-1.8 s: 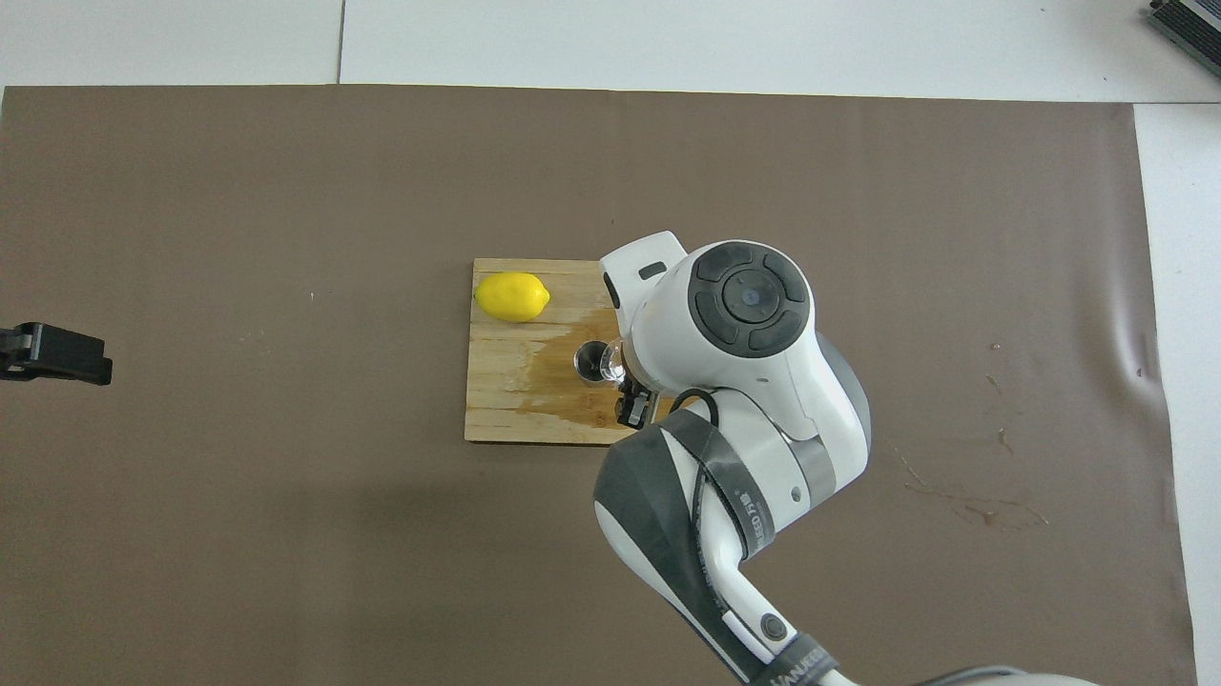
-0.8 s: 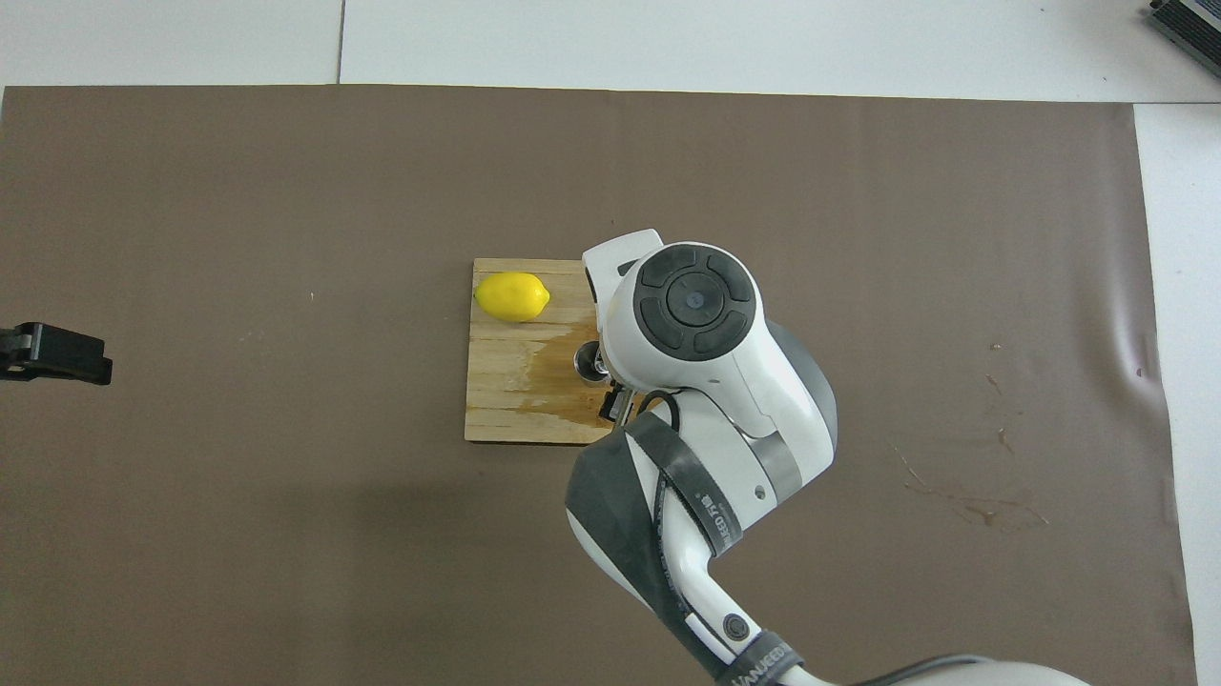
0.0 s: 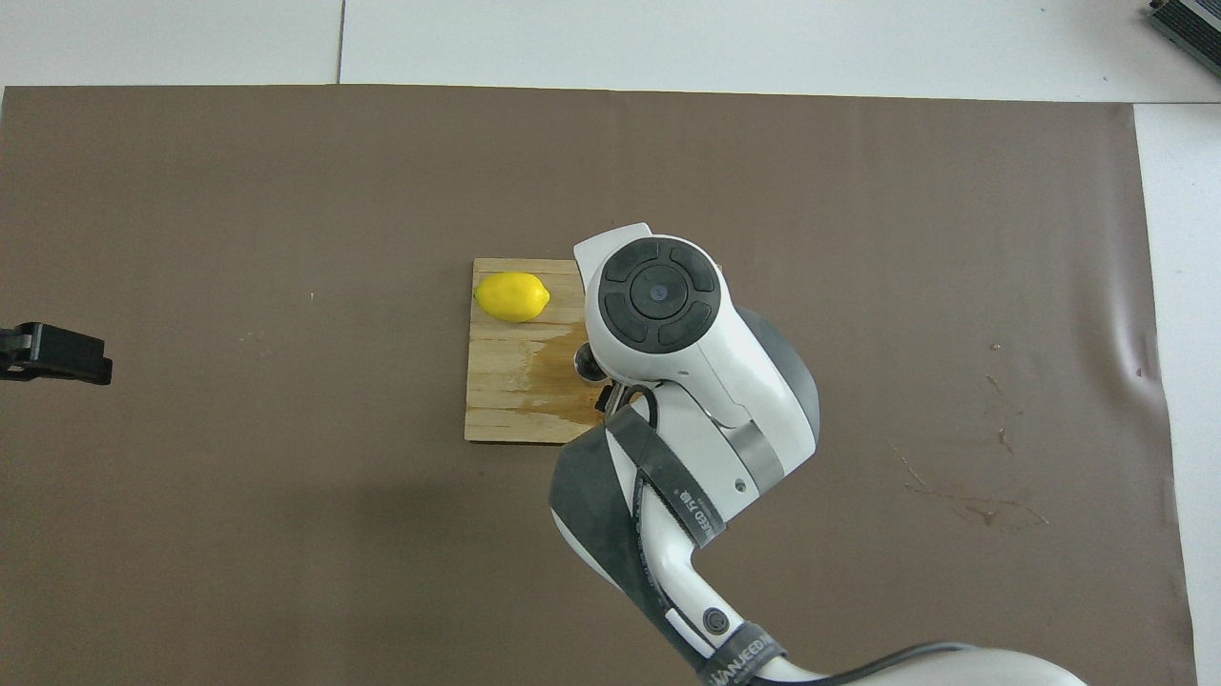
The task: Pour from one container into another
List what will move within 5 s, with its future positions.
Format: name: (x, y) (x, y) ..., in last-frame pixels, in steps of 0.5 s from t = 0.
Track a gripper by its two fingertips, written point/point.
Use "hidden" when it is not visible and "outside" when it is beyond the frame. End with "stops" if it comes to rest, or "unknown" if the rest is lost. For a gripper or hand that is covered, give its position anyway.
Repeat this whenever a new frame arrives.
small clear glass: hidden hidden hidden hidden hidden hidden (640, 282) (803, 242) (897, 240) (936, 287) (935, 328)
robot's right gripper: (642, 338)/(624, 374) (638, 343)/(621, 379) (639, 342)/(623, 378) (639, 339)/(623, 375) (639, 338)/(622, 374) (642, 316)/(623, 353) (658, 272)/(637, 311) (801, 219)/(787, 259) (924, 240)/(918, 278) (967, 289)/(963, 326) (934, 307)/(931, 341)

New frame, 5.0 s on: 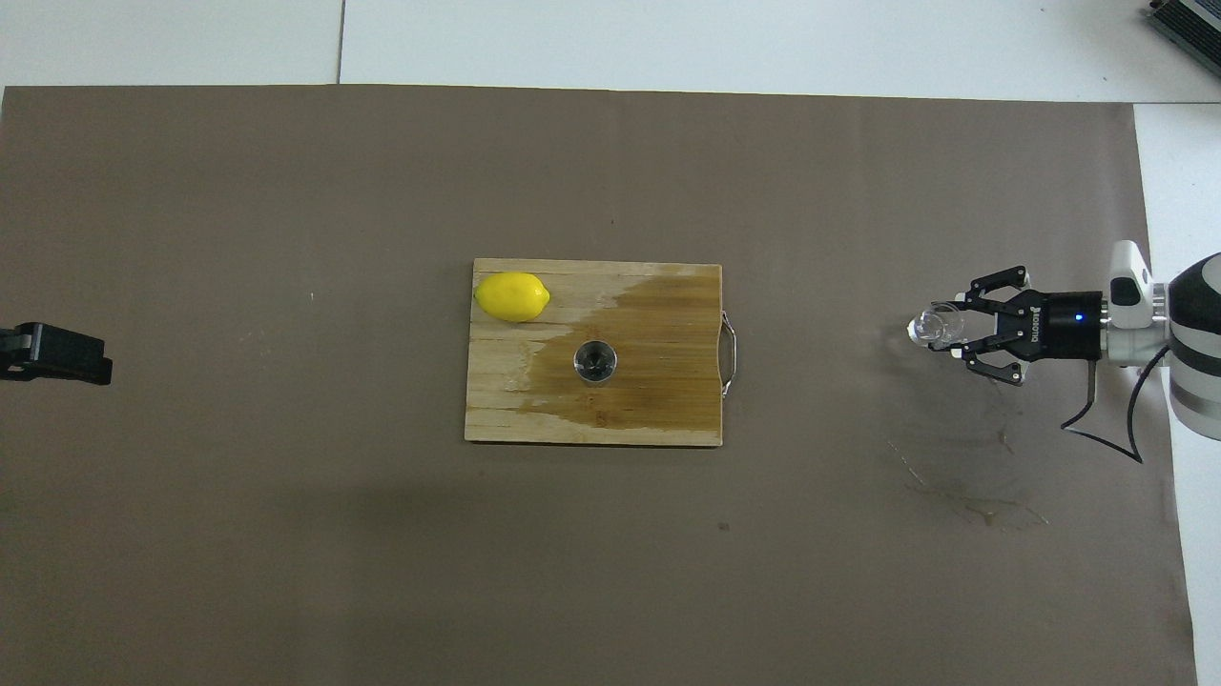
small clear glass: (935, 328) (917, 340) (911, 352) (920, 358) stops
robot's right gripper: (933, 307)/(931, 341) (911, 323)/(911, 357) (905, 333)/(907, 367) (915, 341)/(916, 374) (926, 341)/(926, 374) (925, 338)/(924, 372) (924, 336)/(924, 373) (944, 309)/(940, 375) (980, 283)/(965, 350) (1031, 285)/(990, 341) (1080, 280)/(1009, 319)

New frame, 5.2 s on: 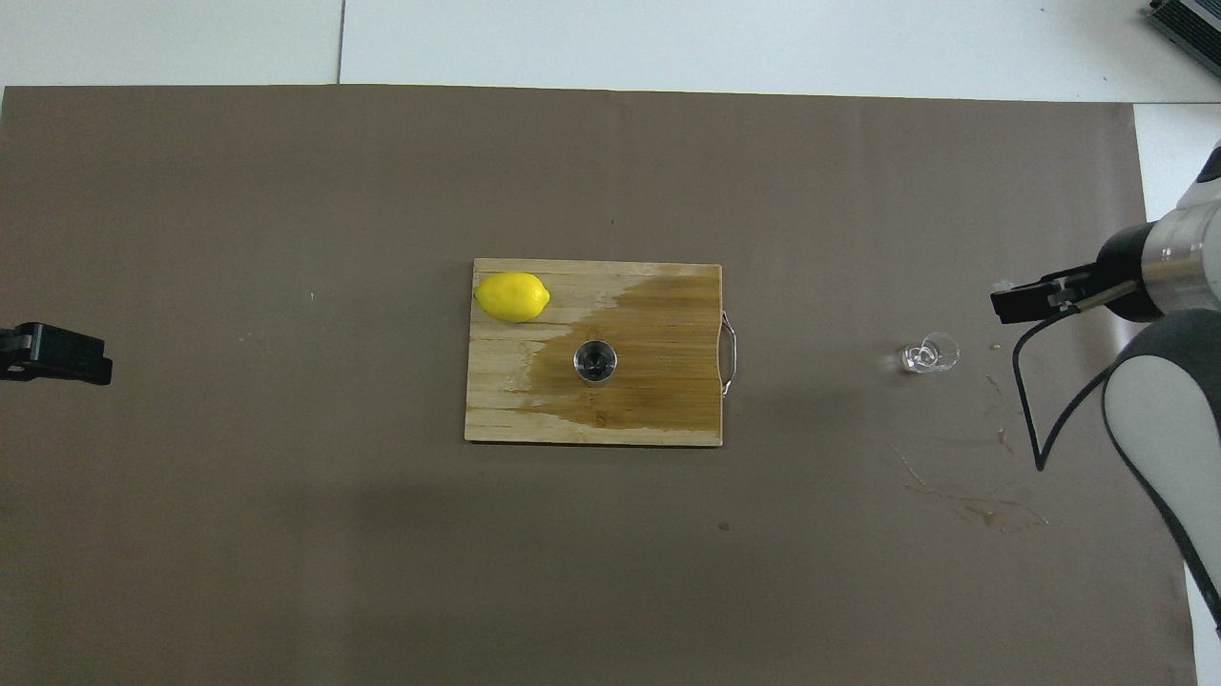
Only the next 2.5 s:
robot's left gripper: (98, 370)/outside (98, 370)/outside (98, 370)/outside (98, 370)/outside (98, 370)/outside (140, 370)/(30, 369)
robot's right gripper: (1083, 273)/(1000, 303) (1147, 278)/(1044, 288) (1178, 300)/(1074, 283) (1213, 315)/(1107, 301) (1214, 350)/(1106, 338) outside/(1113, 299)

